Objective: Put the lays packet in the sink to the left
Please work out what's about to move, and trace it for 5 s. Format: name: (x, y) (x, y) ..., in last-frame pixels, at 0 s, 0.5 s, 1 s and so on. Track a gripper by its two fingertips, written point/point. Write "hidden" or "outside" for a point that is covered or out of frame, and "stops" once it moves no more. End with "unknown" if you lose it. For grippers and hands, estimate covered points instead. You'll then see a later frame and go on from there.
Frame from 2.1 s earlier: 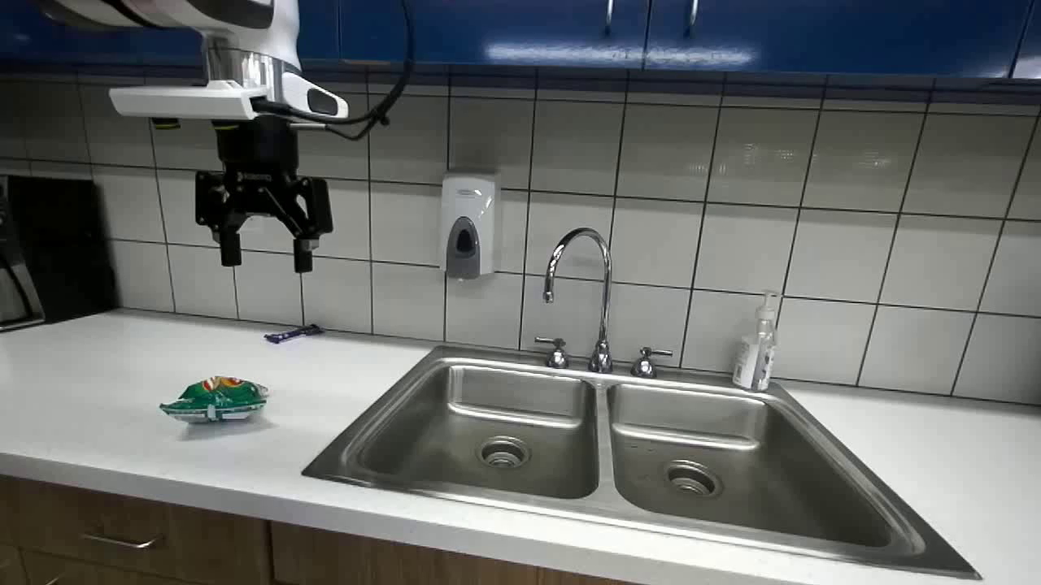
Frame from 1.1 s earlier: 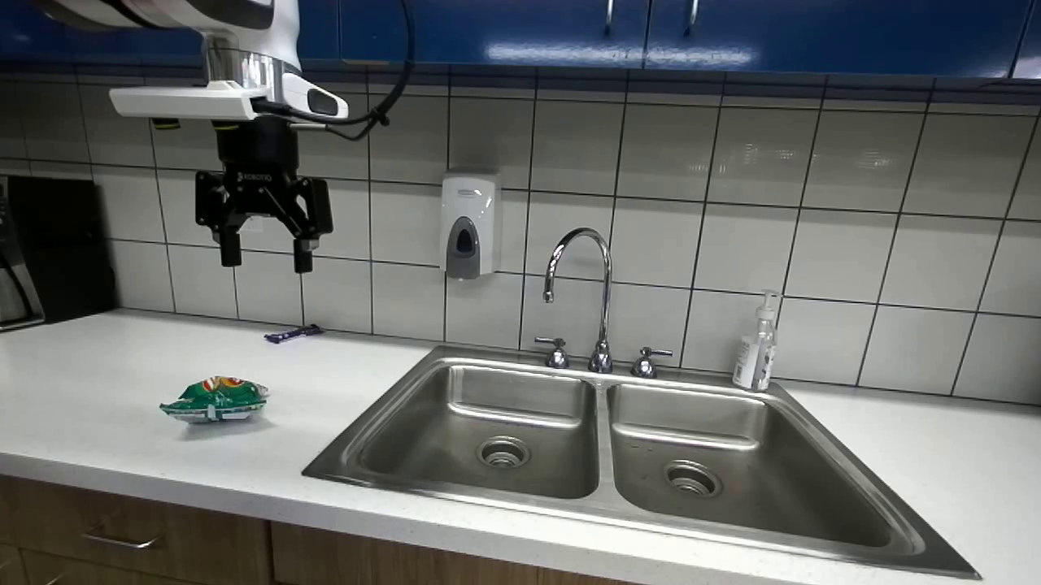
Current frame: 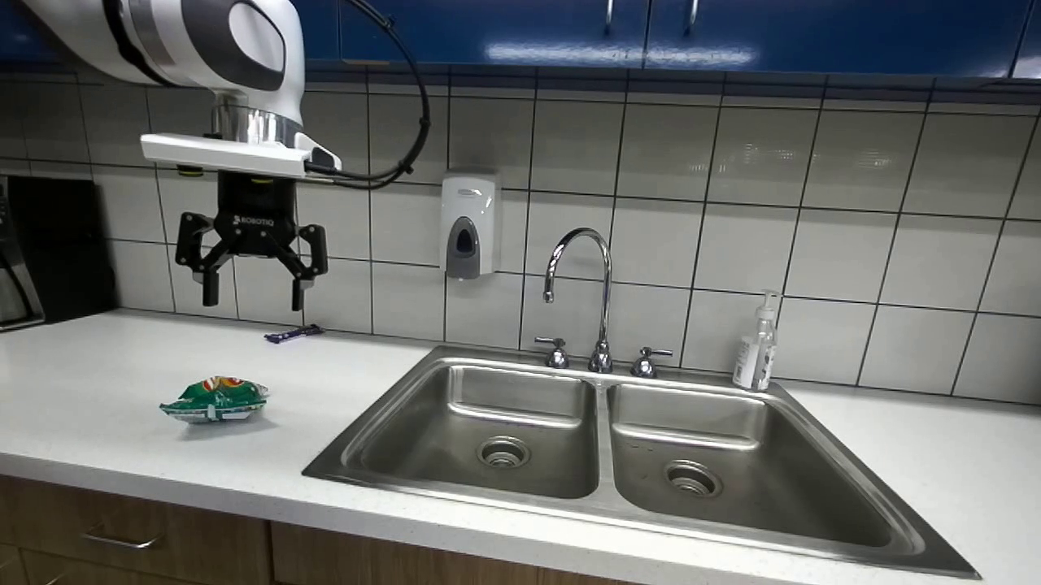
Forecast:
gripper: (297, 310)/(216, 307) (297, 322)/(219, 322) (278, 334)/(203, 337) (270, 358)/(199, 363) (256, 358)/(187, 366) (246, 360)/(178, 368) (246, 368)/(179, 375) (246, 375)/(179, 382) (239, 386)/(186, 392) (220, 394)/(207, 396) (214, 395)/(214, 395)

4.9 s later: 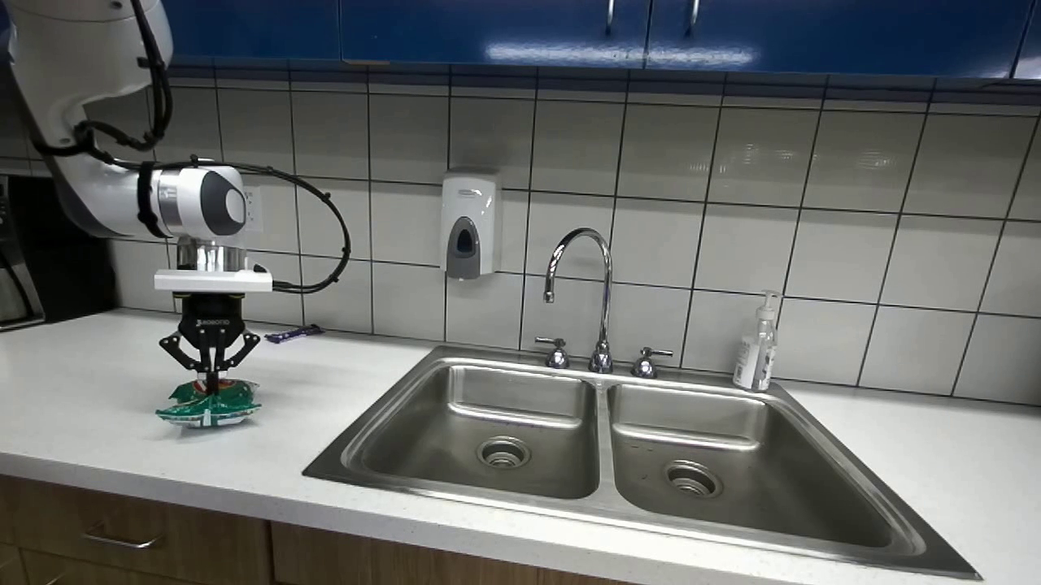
green Lays chip packet: (211, 403) (224, 398) (263, 372) (284, 366) (313, 378) (359, 392) (405, 402) (452, 408) (478, 422) (490, 438) (494, 451)
gripper: (214, 396)/(213, 396) (228, 391)/(227, 391) (265, 365)/(264, 365) (281, 355)/(280, 355) (310, 370)/(309, 370) (356, 384)/(355, 384) (403, 390)/(402, 390) (447, 399)/(446, 399) (475, 414)/(475, 414) (487, 436)/(486, 436) (493, 445)/(492, 445)

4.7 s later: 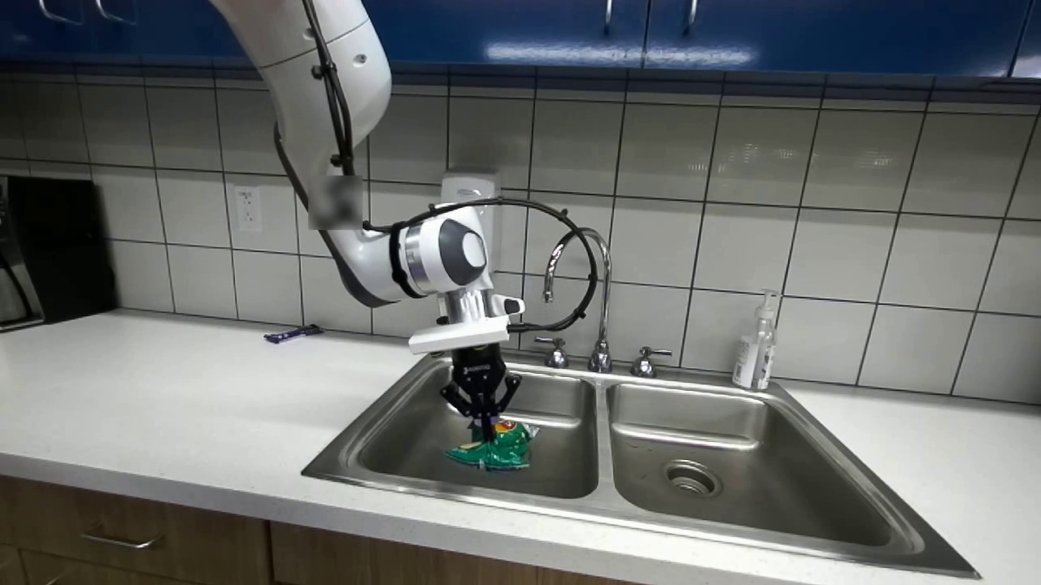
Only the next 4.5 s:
green Lays chip packet: (494, 445) (494, 457) (493, 468) (494, 472) stops
gripper: (492, 441)/(491, 441) (490, 454)/(489, 454) (488, 467)/(487, 467) (493, 468)/(483, 470) (510, 454)/(470, 461) (511, 420)/(462, 431) (499, 380)/(452, 391) (443, 357)/(394, 367) (360, 341)/(305, 348) (279, 352)/(216, 352)

